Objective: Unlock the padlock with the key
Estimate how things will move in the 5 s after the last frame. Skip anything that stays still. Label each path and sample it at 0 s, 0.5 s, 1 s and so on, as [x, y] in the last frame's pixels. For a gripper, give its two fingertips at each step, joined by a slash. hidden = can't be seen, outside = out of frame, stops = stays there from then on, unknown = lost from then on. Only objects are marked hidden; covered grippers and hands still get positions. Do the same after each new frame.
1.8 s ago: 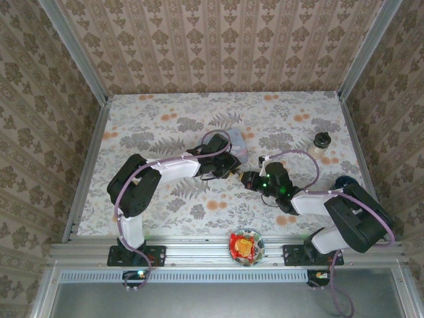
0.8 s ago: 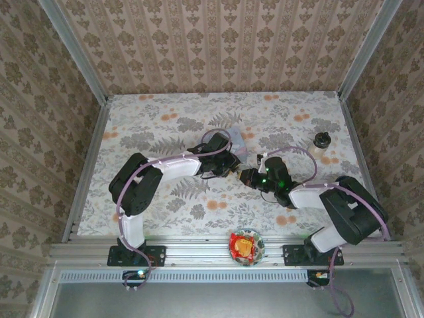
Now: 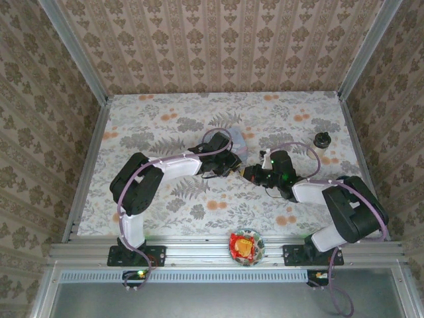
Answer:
robot's left gripper: [235, 169]/[239, 165] [236, 170]/[240, 165] [236, 170]/[240, 165] [235, 170]/[240, 165] [235, 169]/[239, 165] [234, 169]/[239, 164] [236, 170]/[241, 165] [237, 170]/[242, 165] [237, 172]/[244, 165] [226, 176]/[237, 168] [232, 165]/[238, 159]
robot's right gripper: [242, 172]/[243, 172] [243, 171]/[243, 171] [241, 171]/[241, 171] [240, 170]/[240, 170] [239, 169]/[239, 169] [238, 168]/[241, 170] [244, 162]/[249, 165] [241, 170]/[245, 172] [241, 171]/[241, 171] [240, 169]/[240, 169] [239, 167]/[239, 168]

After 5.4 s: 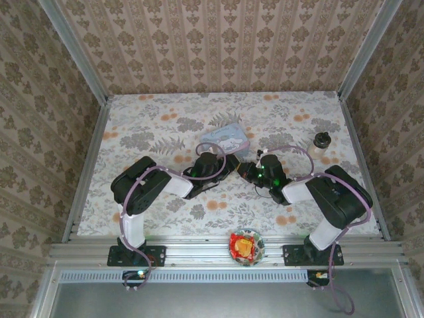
robot's left gripper: [232, 166]/[238, 160] [233, 164]/[237, 160] [234, 162]/[235, 160] [234, 162]/[235, 161] [228, 167]/[229, 166] [226, 170]/[226, 170] stops
robot's right gripper: [238, 167]/[238, 167] [237, 166]/[237, 166] [237, 165]/[239, 167] [242, 162]/[245, 164] [244, 171]/[248, 171] [231, 176]/[234, 175] [227, 177]/[231, 175] [227, 176]/[233, 173] [228, 174]/[231, 173] [231, 173]/[232, 173] [232, 173]/[232, 173]

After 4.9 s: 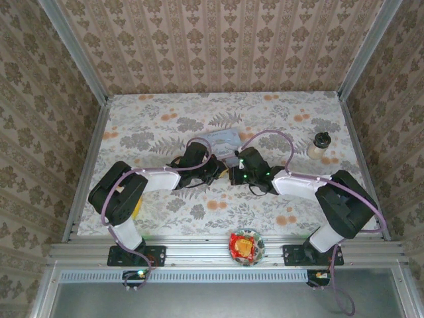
robot's left gripper: [227, 170]/[227, 169] [229, 171]/[231, 169] [225, 174]/[232, 164] [207, 160]/[224, 150] [188, 144]/[210, 143] [182, 141]/[204, 141] [184, 140]/[206, 140] [185, 144]/[207, 144] [185, 144]/[207, 144] [185, 145]/[207, 144] [184, 149]/[205, 147]
robot's right gripper: [232, 173]/[232, 173] [233, 168]/[234, 168] [234, 168]/[234, 168] [233, 168]/[233, 168] [229, 169]/[231, 169] [228, 170]/[234, 171] [226, 166]/[236, 167] [220, 167]/[235, 167] [222, 169]/[234, 168] [226, 168]/[232, 167] [226, 167]/[232, 167]

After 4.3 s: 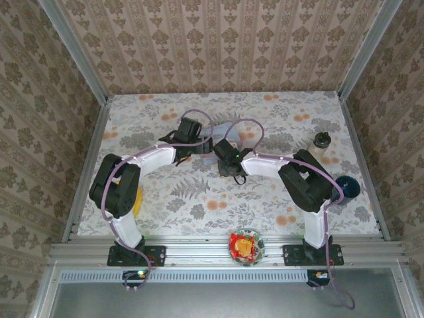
light blue tin box: [218, 143] [217, 144] [217, 144] [216, 145] [214, 145] [211, 145] stops
robot's left gripper: [185, 144]/[207, 143] [184, 148]/[205, 147] [184, 150]/[206, 148] [186, 151]/[207, 149] [185, 152]/[207, 150] [185, 153]/[206, 151] [187, 155]/[203, 151] [187, 150]/[201, 144] [189, 139]/[205, 131] [177, 145]/[195, 137] [188, 155]/[206, 148]
robot's right gripper: [225, 169]/[233, 168] [226, 168]/[232, 167] [226, 167]/[232, 167] [226, 165]/[232, 166] [228, 161]/[234, 163] [227, 153]/[233, 155] [231, 155]/[237, 156] [240, 168]/[246, 170] [246, 176]/[252, 176] [247, 175]/[259, 173] [239, 142]/[255, 142]

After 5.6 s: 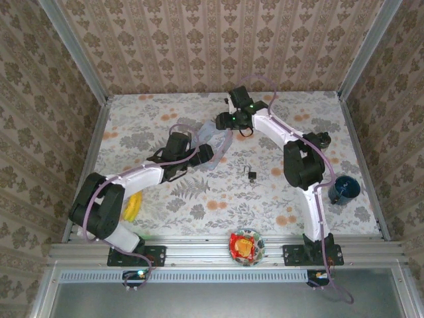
robot's left gripper: [192, 159]/[210, 152] [193, 154]/[206, 148] [192, 150]/[205, 143] [173, 139]/[190, 131] [140, 148]/[163, 143] [123, 159]/[148, 155] [124, 156]/[148, 154] [129, 152]/[152, 153] [131, 147]/[153, 149] stops
robot's right gripper: [220, 125]/[233, 124] [226, 135]/[234, 135] [226, 152]/[235, 152] [234, 147]/[248, 147] [267, 154]/[293, 156] [286, 161]/[313, 166] [292, 158]/[319, 162] [297, 153]/[322, 158] [293, 153]/[317, 156] [287, 152]/[311, 154] [286, 144]/[310, 146]

